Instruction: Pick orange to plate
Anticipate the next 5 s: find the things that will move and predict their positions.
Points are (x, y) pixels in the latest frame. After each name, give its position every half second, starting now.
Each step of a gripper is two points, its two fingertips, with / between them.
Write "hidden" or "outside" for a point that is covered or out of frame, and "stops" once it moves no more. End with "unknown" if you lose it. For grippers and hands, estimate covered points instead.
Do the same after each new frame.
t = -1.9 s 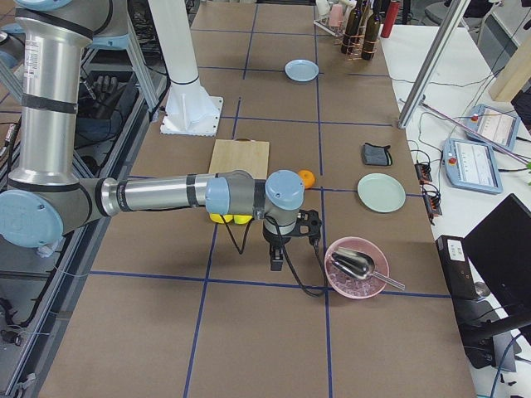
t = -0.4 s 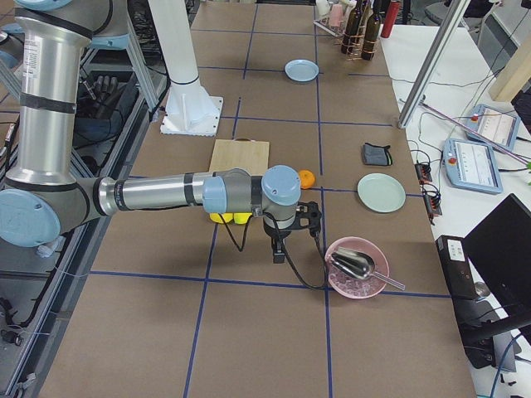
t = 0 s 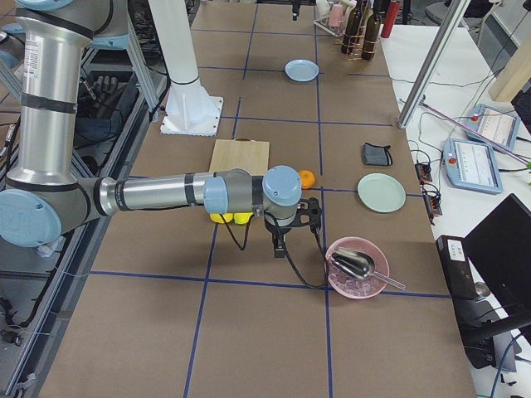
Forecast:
light blue plate: (301, 70) (301, 70) (301, 71) (300, 72) (300, 76) (303, 90) (303, 101) (300, 108) (296, 116) (295, 120) (295, 120)
robot's left gripper: (297, 16)/(295, 21) (299, 45)/(299, 51) (300, 54)/(300, 61) (300, 60)/(300, 66) (301, 65)/(301, 65) (308, 73)/(308, 73) (295, 101)/(295, 101) (292, 107)/(292, 107) (291, 99)/(292, 102) (291, 93)/(293, 96) (292, 92)/(294, 96)
robot's right gripper: (276, 222)/(278, 251) (277, 220)/(280, 247) (276, 223)/(279, 250) (275, 223)/(278, 251) (275, 223)/(278, 251) (276, 222)/(279, 250) (276, 221)/(279, 248) (277, 220)/(280, 247) (282, 205)/(287, 230) (298, 171)/(300, 192) (305, 164)/(306, 183)

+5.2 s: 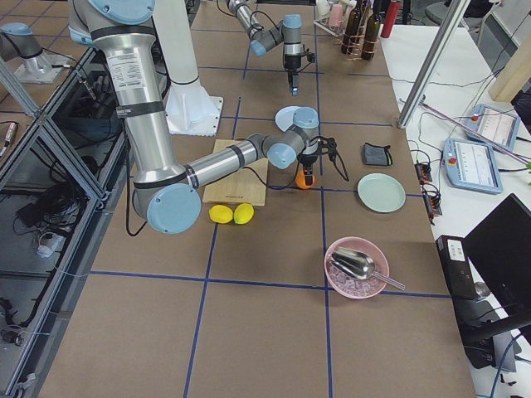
orange: (304, 179) (304, 179) (304, 179) (305, 172) (306, 158) (303, 144) (299, 130) (295, 118) stops
robot's left gripper: (292, 92)/(294, 96) (292, 92)/(294, 96) (292, 92)/(294, 96) (292, 92)/(294, 95) (291, 90)/(293, 93) (288, 80)/(289, 83) (288, 78)/(289, 80) (288, 78)/(289, 80) (288, 78)/(290, 80) (289, 71)/(291, 73) (296, 53)/(292, 58)
robot's right gripper: (307, 166)/(309, 184) (307, 167)/(309, 185) (304, 170)/(306, 187) (305, 171)/(306, 186) (305, 146)/(305, 160) (300, 111)/(298, 125) (296, 110)/(294, 123) (296, 113)/(294, 126) (298, 112)/(295, 126) (302, 107)/(299, 124) (323, 143)/(319, 165)

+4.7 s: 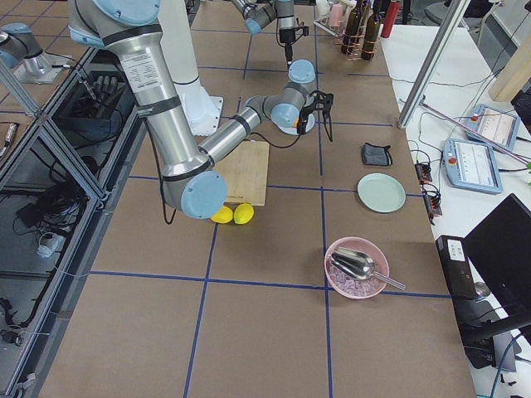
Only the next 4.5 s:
robot's left gripper: (290, 66)/(290, 70) (300, 39)/(295, 45) outside/(300, 2) outside outside outside stops
robot's right gripper: (308, 114)/(303, 133) (328, 174)/(326, 198) (327, 244)/(332, 273) (322, 251)/(329, 282) (311, 241)/(318, 271) (312, 236)/(321, 265) (311, 237)/(320, 266) (315, 233)/(325, 261) (319, 228)/(330, 256) (318, 228)/(329, 256)

